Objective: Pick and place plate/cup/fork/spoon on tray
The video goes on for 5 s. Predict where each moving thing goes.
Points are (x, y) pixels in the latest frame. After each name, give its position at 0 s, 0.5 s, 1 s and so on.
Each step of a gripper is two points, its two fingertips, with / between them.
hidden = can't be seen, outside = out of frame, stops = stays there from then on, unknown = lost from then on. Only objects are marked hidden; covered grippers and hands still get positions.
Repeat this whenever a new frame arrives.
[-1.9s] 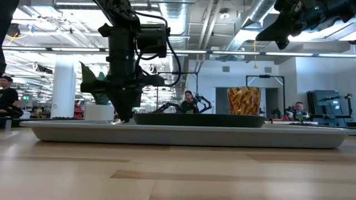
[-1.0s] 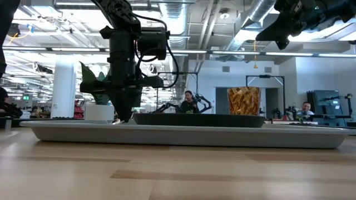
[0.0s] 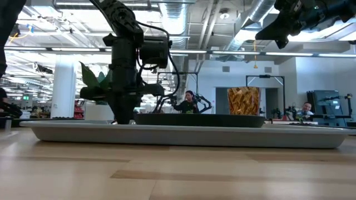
robot's left gripper: (124, 129)/(124, 129) (123, 130)/(123, 130) (121, 131)/(123, 131) (119, 131)/(123, 131) (117, 131)/(125, 131) (114, 129)/(126, 129) (113, 129)/(124, 129) (113, 129)/(124, 129) (116, 116)/(127, 116) (131, 85)/(134, 84) (143, 54)/(143, 54)

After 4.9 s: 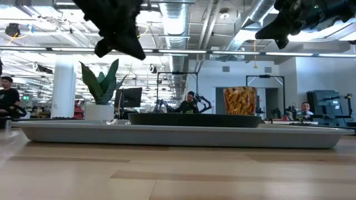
robot's left gripper: (144, 61)/(144, 60) (121, 44)/(121, 44) (98, 41)/(98, 41) (89, 40)/(89, 40) (89, 40)/(89, 40) (89, 40)/(89, 40) (95, 47)/(95, 47) (96, 50)/(96, 50) stops
robot's right gripper: (256, 36)/(255, 36) (253, 15)/(253, 16) outside (262, 26)/(262, 26) (277, 41)/(277, 41) (280, 51)/(280, 51) (280, 53)/(279, 54) stops

